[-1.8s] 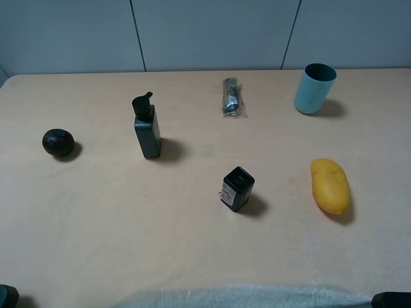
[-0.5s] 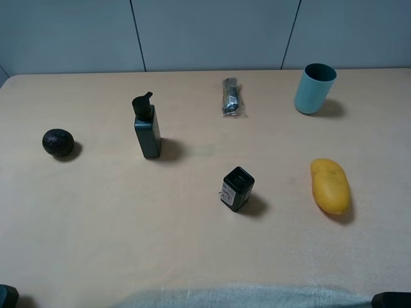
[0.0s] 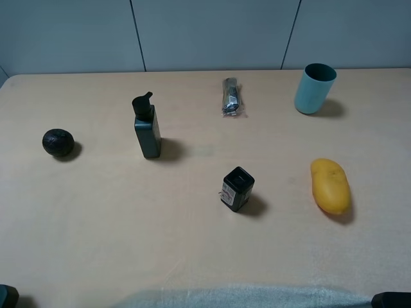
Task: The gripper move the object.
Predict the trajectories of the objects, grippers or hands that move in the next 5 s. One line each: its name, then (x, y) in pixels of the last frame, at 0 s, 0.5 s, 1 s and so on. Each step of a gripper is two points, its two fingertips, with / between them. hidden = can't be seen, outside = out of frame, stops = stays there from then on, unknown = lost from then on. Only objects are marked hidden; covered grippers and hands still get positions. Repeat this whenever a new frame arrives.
black robot gripper: outside outside outside outside outside (330, 42)/(381, 41) (320, 61)/(366, 59) (322, 74)/(366, 73) (319, 84)/(360, 88) (311, 91)/(349, 99) (311, 94)/(339, 101)

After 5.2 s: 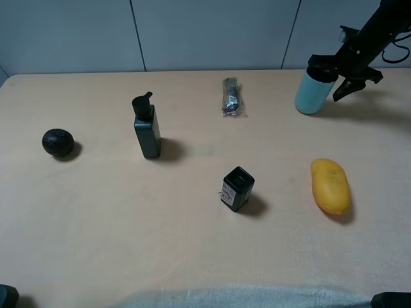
teal plastic cup: (316, 89) (315, 90) (313, 86) (319, 65) (328, 42) (321, 20) (314, 9) (290, 18) (262, 33) (233, 50) (204, 79)
black robot gripper: (313, 95)/(335, 101) (319, 97)/(326, 101) (319, 94)/(323, 97) (325, 74)/(329, 76) (336, 52)/(340, 54) (332, 27)/(336, 28) (329, 14)/(334, 15) (308, 26)/(312, 26) (280, 44)/(284, 43) (249, 62)/(253, 61) (217, 90)/(222, 88)

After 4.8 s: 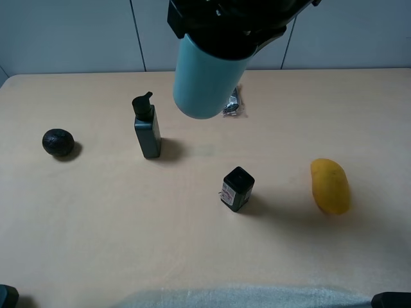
teal plastic cup: (213, 64) (184, 112) (166, 149) (167, 170) (175, 182) (182, 187) (187, 191) stops
black robot gripper: (227, 76)/(232, 74) (196, 120)/(200, 118) (176, 154)/(180, 152) (175, 174)/(179, 171) (182, 185)/(185, 182) (189, 190)/(192, 187) (194, 195)/(196, 191) (192, 197)/(199, 189) (186, 203)/(206, 180) (189, 199)/(210, 174) (199, 186)/(221, 159)

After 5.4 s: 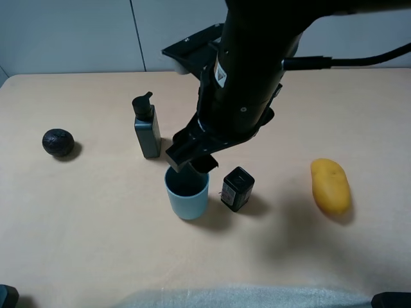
black robot gripper: (213, 169)/(236, 140) (267, 132)/(292, 112) (310, 93)/(348, 69) (341, 60)/(395, 29) outside outside outside outside outside outside outside

